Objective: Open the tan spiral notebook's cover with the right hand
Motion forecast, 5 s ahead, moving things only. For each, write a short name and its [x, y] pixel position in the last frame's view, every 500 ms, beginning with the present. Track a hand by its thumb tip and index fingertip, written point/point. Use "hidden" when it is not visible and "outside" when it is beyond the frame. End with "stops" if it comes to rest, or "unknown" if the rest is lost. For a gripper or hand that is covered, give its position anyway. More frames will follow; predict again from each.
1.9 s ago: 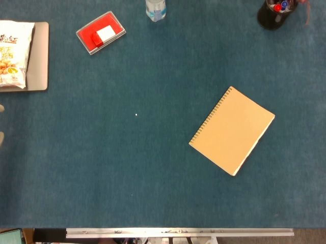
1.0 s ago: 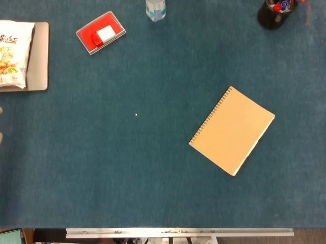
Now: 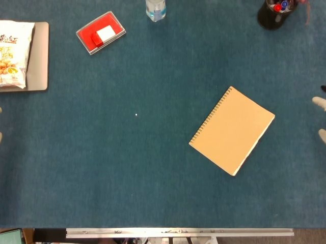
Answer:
tan spiral notebook: [232, 131] [232, 131] [232, 131] [232, 131] [232, 131] [232, 131] [232, 131] [230, 130] [227, 128] [224, 126] [224, 124]
right robot hand: [320, 131]/[314, 99] [296, 140]/[282, 107] [281, 147]/[266, 117] [267, 151]/[250, 123] [262, 150]/[245, 122] [260, 150]/[243, 122] [259, 147]/[242, 119] [255, 145]/[239, 116] [250, 141]/[236, 113] [248, 137]/[234, 112] [248, 132]/[236, 113]

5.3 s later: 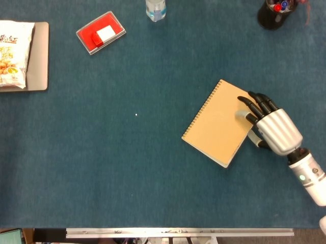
tan spiral notebook: [224, 124] [225, 125] [236, 129] [250, 144] [262, 156] [265, 159] [263, 156] [260, 152] [250, 144] [241, 140] [240, 140]
right robot hand: [249, 131]/[237, 114] [249, 128]/[241, 120] [258, 128]/[251, 122] [270, 137]/[263, 131] [275, 142]/[269, 136] [273, 136]/[266, 128] [267, 127]/[256, 115] [260, 121]/[246, 100] [252, 118]/[239, 88] [252, 120]/[241, 86] [295, 120]/[289, 81]

